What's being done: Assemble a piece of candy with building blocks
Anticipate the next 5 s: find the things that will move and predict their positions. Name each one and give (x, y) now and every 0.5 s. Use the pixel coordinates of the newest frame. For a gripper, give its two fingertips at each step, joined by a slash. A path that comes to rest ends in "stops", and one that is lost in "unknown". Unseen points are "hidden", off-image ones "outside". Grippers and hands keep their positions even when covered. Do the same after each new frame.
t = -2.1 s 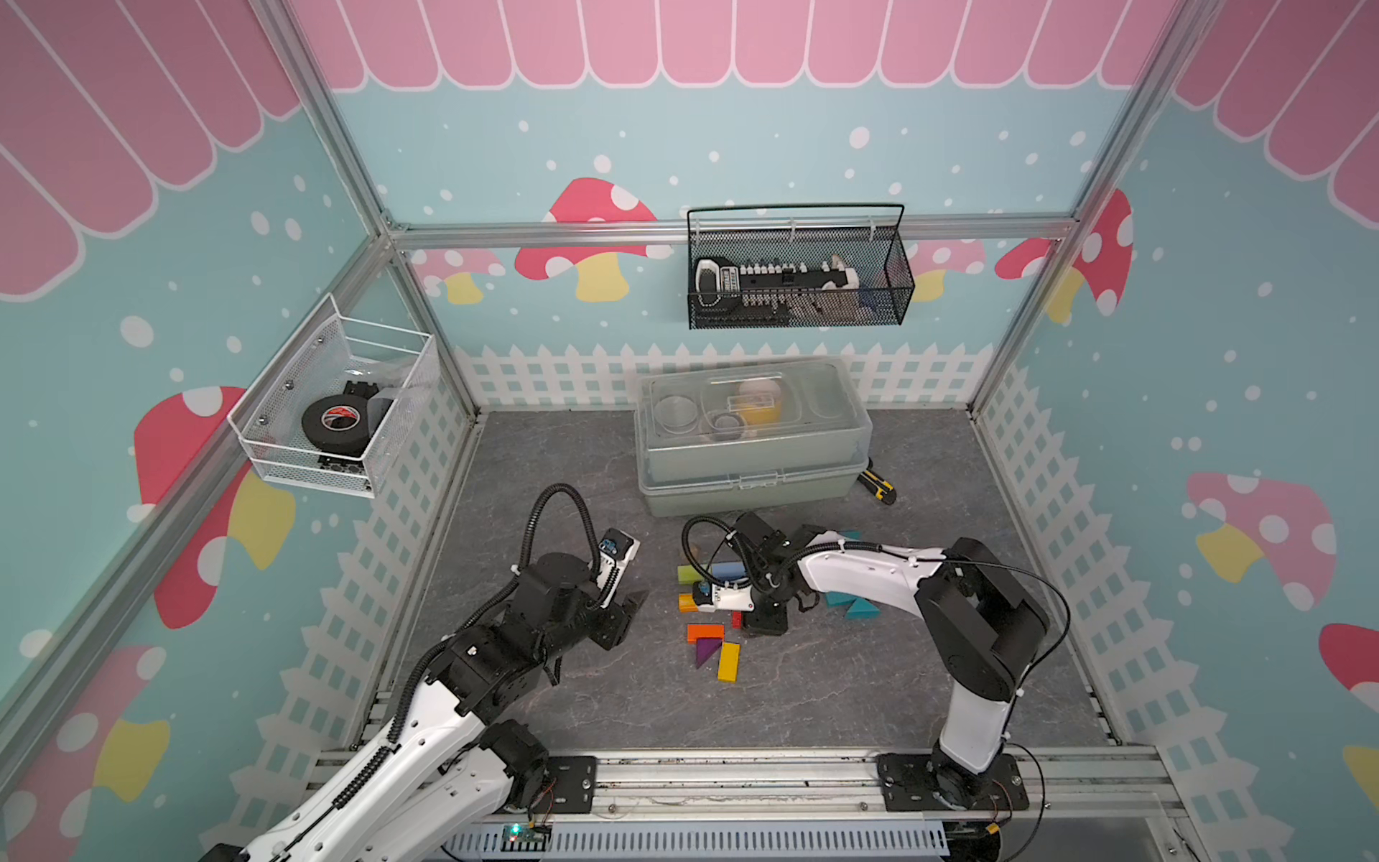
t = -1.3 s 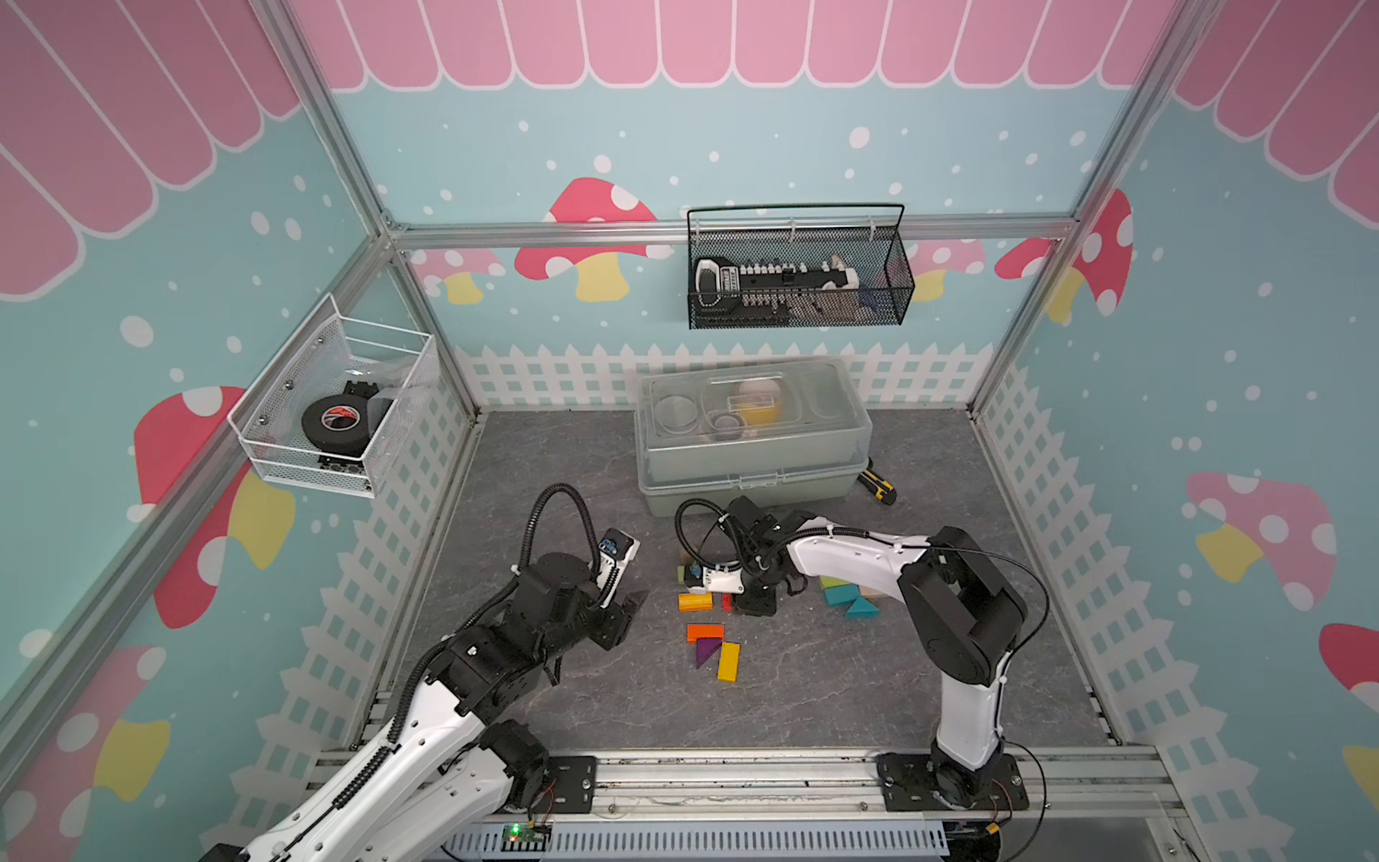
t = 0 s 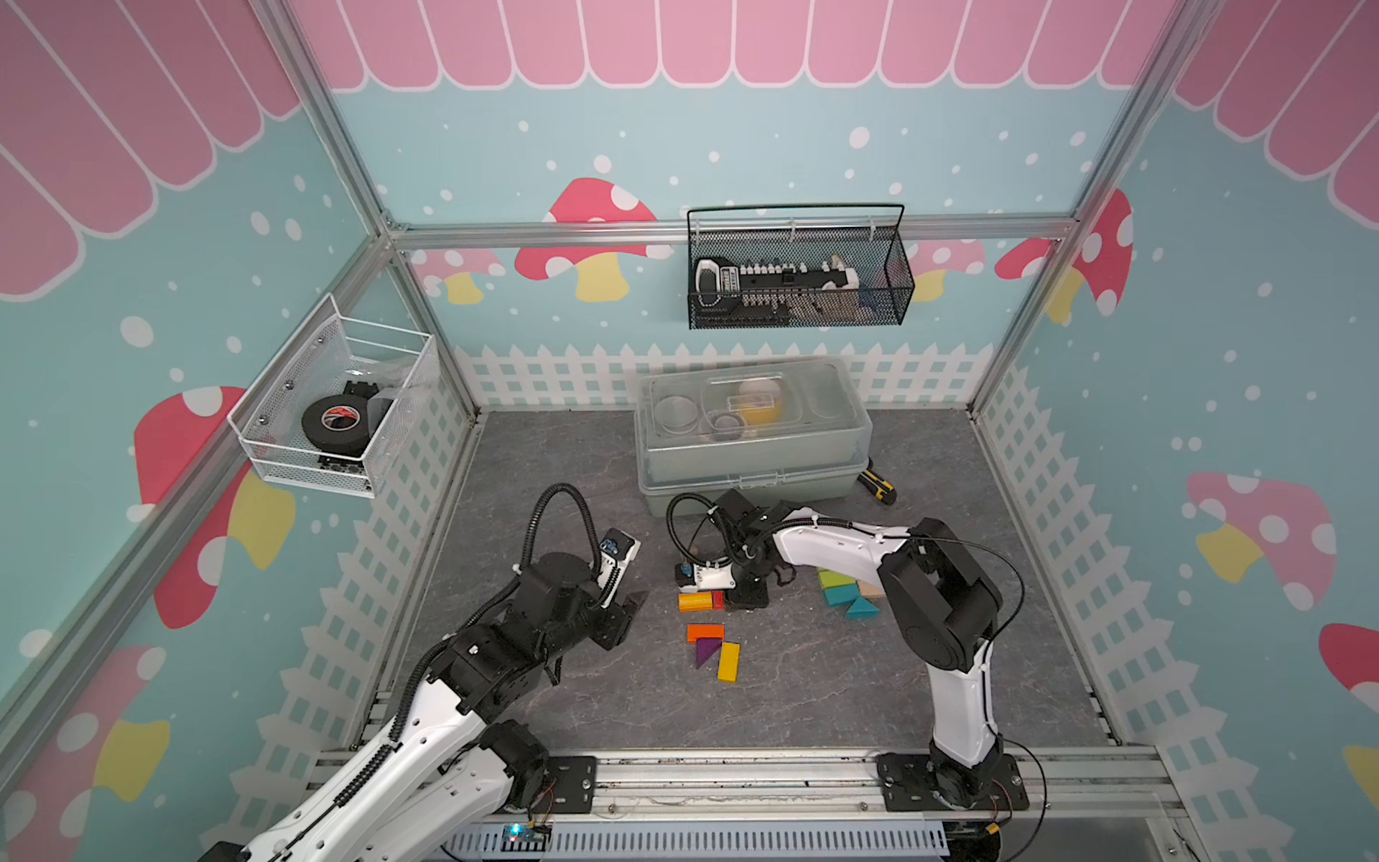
purple triangular block: (707, 649) (707, 649) (707, 649) (707, 649) (705, 654) (703, 672) hidden hidden (707, 690) stops
robot's left gripper: (615, 573)/(646, 595) (615, 574)/(646, 595) (639, 574)/(671, 583) (709, 612)/(734, 619) (718, 631)/(739, 637) (710, 656)/(728, 663) (706, 681)/(724, 690) (654, 636)/(679, 638) (633, 631)/(660, 630) stops
robot's right gripper: (730, 609)/(728, 591) (730, 608)/(728, 584) (778, 562)/(795, 542) (815, 565)/(843, 552) (813, 568)/(841, 555) (810, 575)/(837, 561) (803, 578)/(830, 563) (767, 612)/(796, 600) (718, 653)/(752, 640) (715, 669)/(746, 653) (733, 668)/(746, 655)

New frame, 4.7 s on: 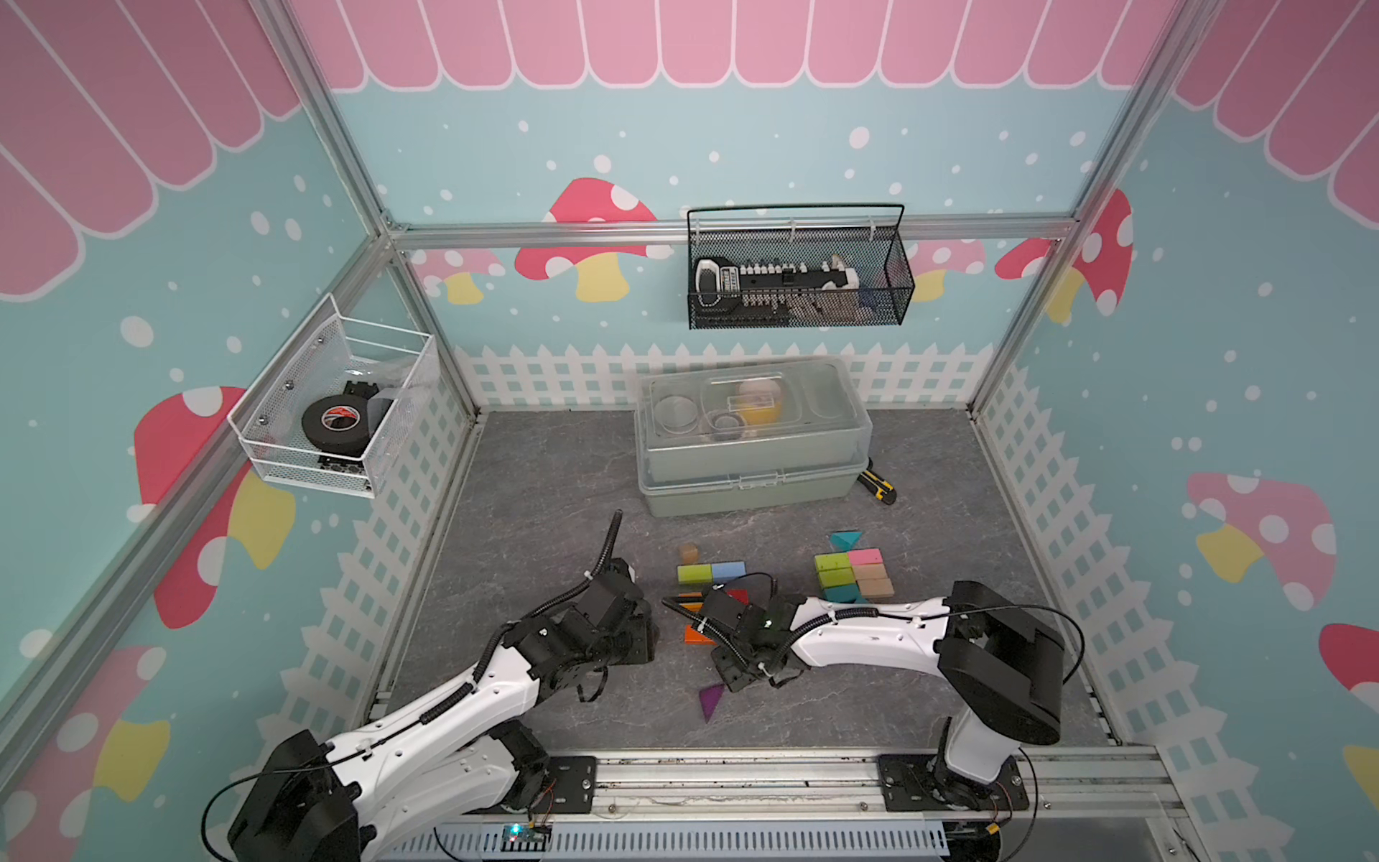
robot's left gripper: (631, 634)/(658, 633) (639, 638)/(666, 638) (643, 644)/(668, 643) (649, 648)/(673, 647) (656, 647)/(679, 646) (660, 646)/(682, 645) (660, 647)/(682, 646) (656, 649)/(679, 648) (662, 652)/(687, 655) (677, 637)/(702, 641) (678, 638)/(704, 642)
robot's right gripper: (726, 669)/(747, 655) (741, 660)/(750, 648) (742, 647)/(746, 633) (753, 643)/(754, 627) (745, 639)/(745, 625) (741, 639)/(741, 625) (738, 641)/(737, 620) (736, 634)/(740, 599) (754, 639)/(775, 617) (752, 646)/(771, 630) (742, 640)/(760, 626)

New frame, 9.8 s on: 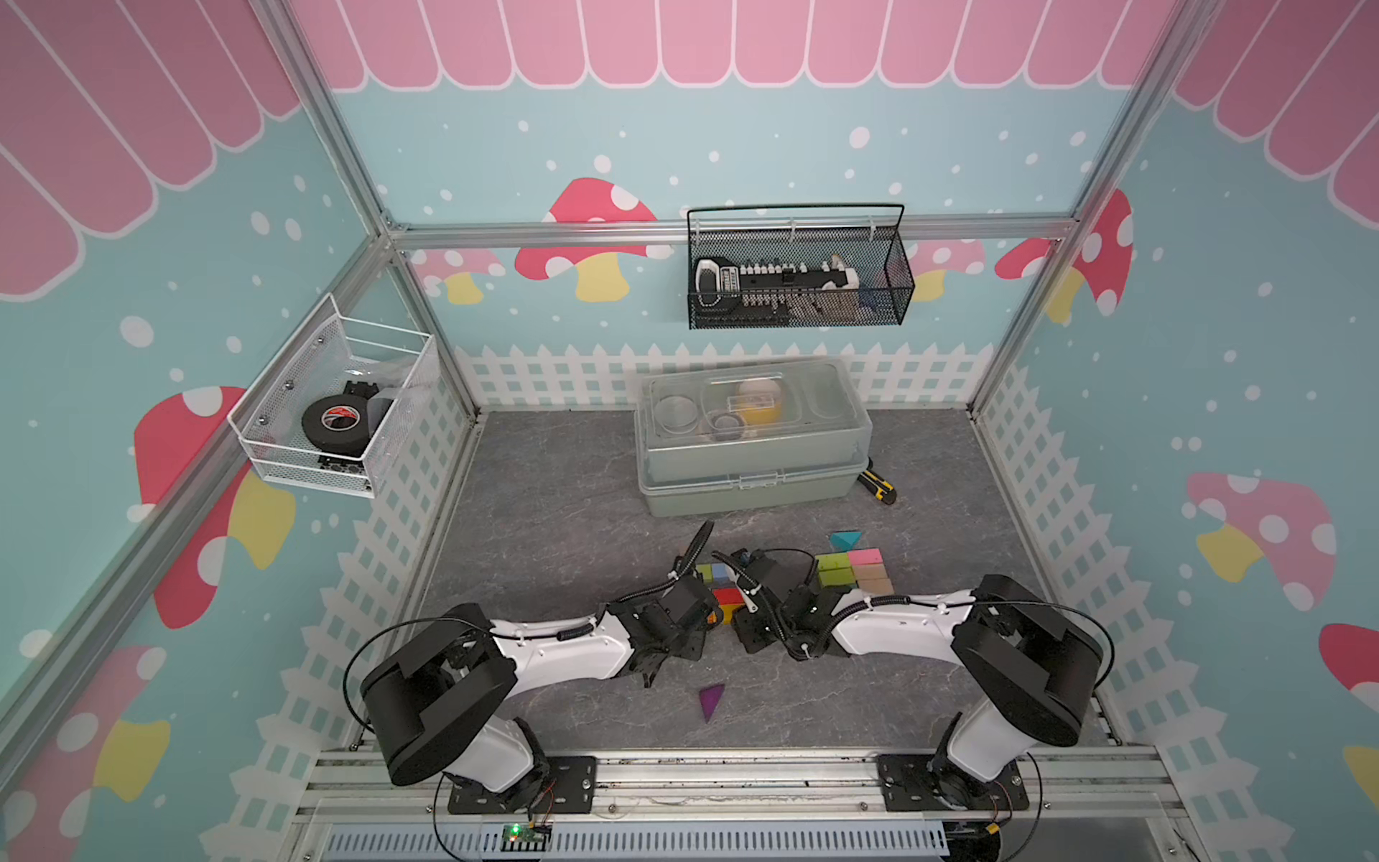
robot's left gripper: (676, 624)/(699, 629) (676, 622)/(699, 627) (677, 617)/(699, 623) (677, 617)/(700, 623) (676, 618)/(700, 624) (668, 629)/(691, 635) (642, 615)/(655, 615) (661, 596)/(672, 595) (672, 588)/(683, 587) (658, 600)/(672, 598) (665, 610)/(679, 610)
robot's right gripper: (734, 623)/(750, 615) (733, 619)/(748, 611) (733, 619)/(748, 611) (733, 618)/(749, 610) (733, 614)/(749, 607) (732, 617)/(751, 609) (756, 608)/(775, 601) (760, 598)/(777, 591) (755, 592)/(773, 586) stops

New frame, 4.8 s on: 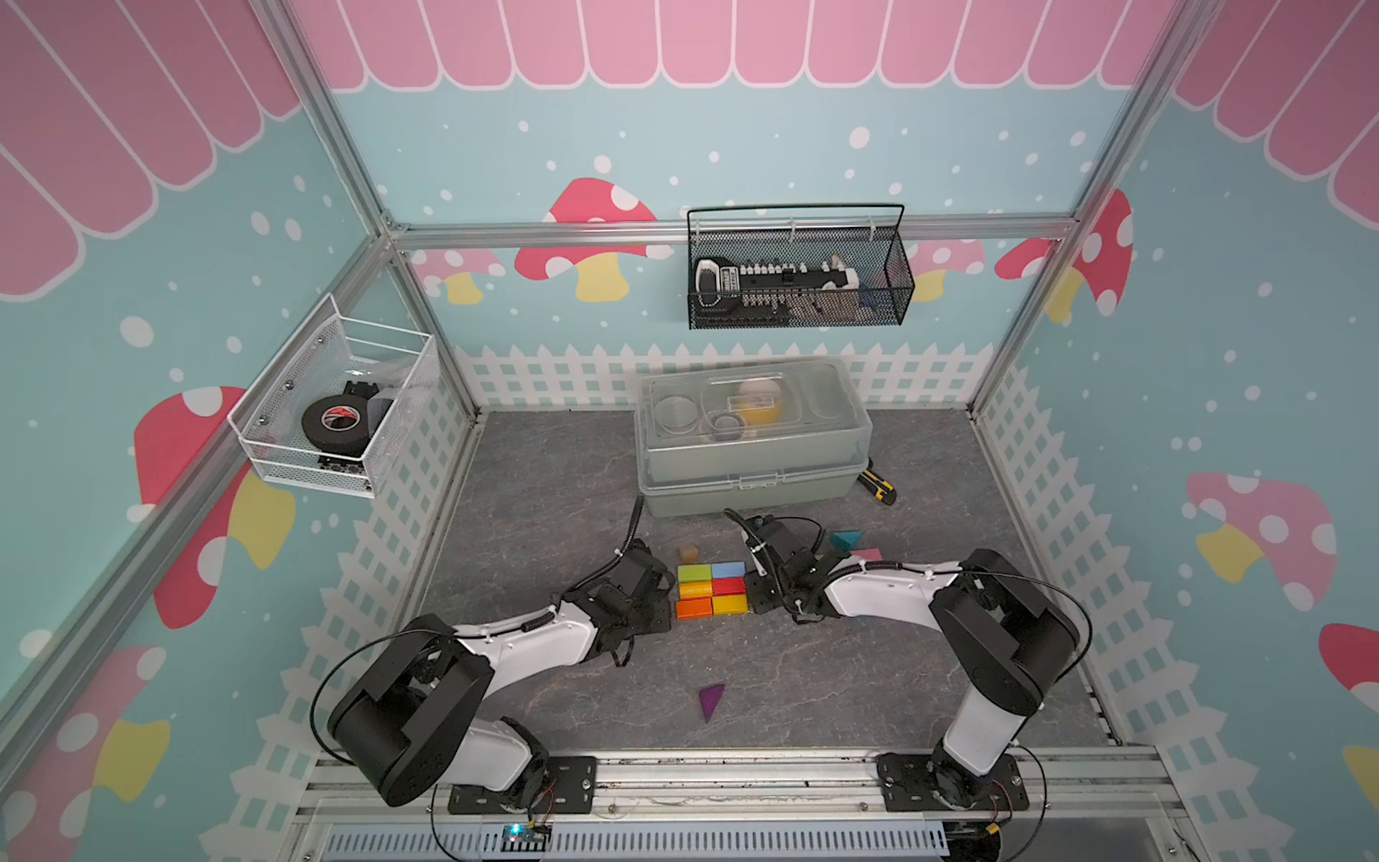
robot's left gripper: (653, 609)/(666, 608) (669, 609)/(682, 609) (661, 613)/(675, 613) (660, 613)/(675, 613) (658, 612)/(672, 612) (646, 601)/(661, 599) (656, 578)/(670, 576) stops

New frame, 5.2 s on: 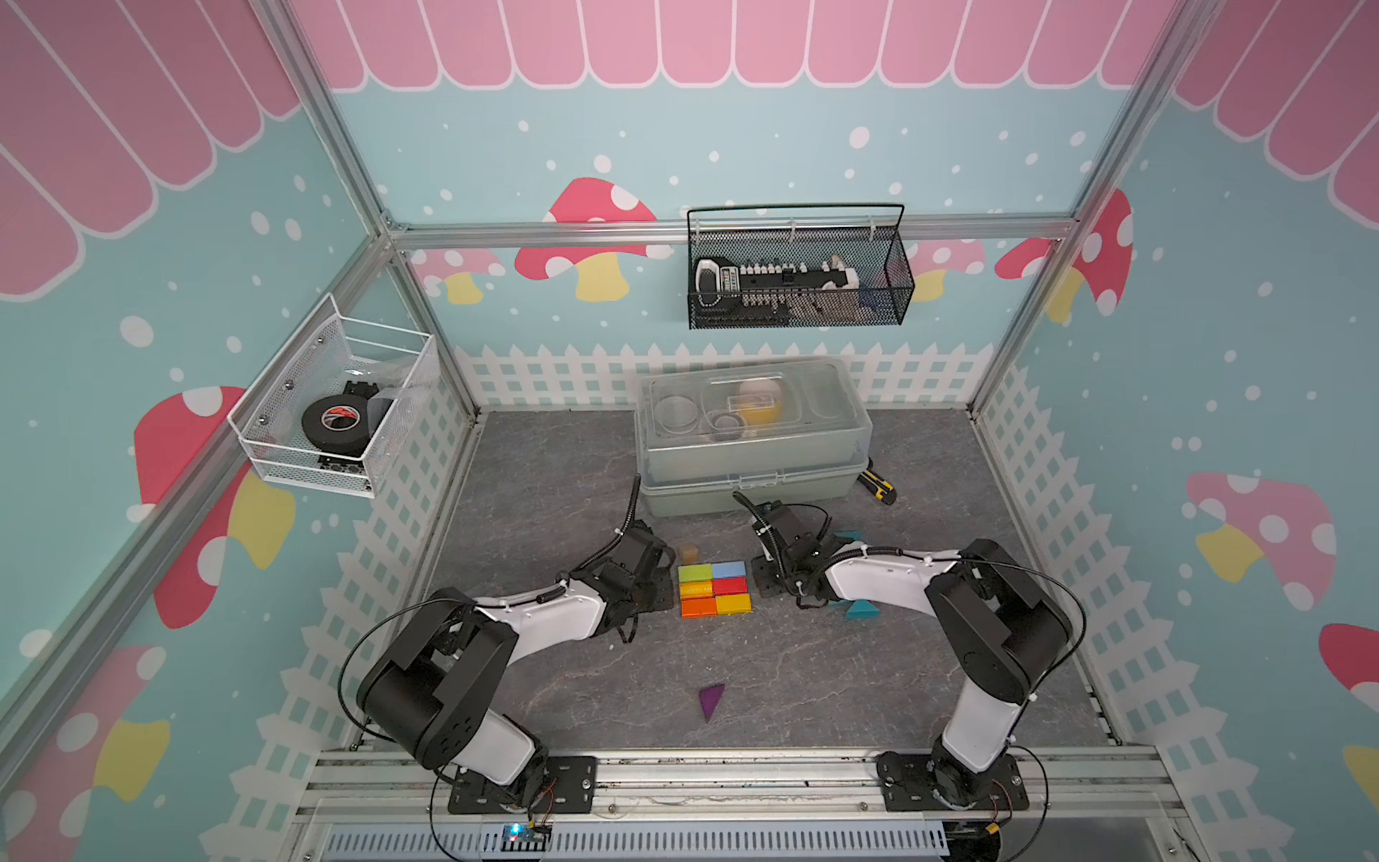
brown triangular block: (689, 554) (689, 554) hidden hidden hidden (663, 568) (643, 639) (645, 650) (648, 645) (653, 640) (659, 634)
robot's left gripper: (651, 588)/(671, 586) (601, 567)/(637, 562) (572, 586)/(612, 578) (565, 591)/(605, 583) (565, 592)/(605, 584) (565, 581)/(604, 573) (569, 581)/(607, 575) (585, 588)/(622, 584) stops
robot's right gripper: (759, 572)/(777, 566) (745, 549)/(770, 540) (675, 551)/(703, 539) (676, 554)/(698, 546) (681, 552)/(692, 548) (648, 559)/(658, 555) (633, 649)/(643, 644) (633, 656)/(644, 650) (637, 648)/(651, 642) (641, 641)/(657, 635) (651, 633)/(676, 625)

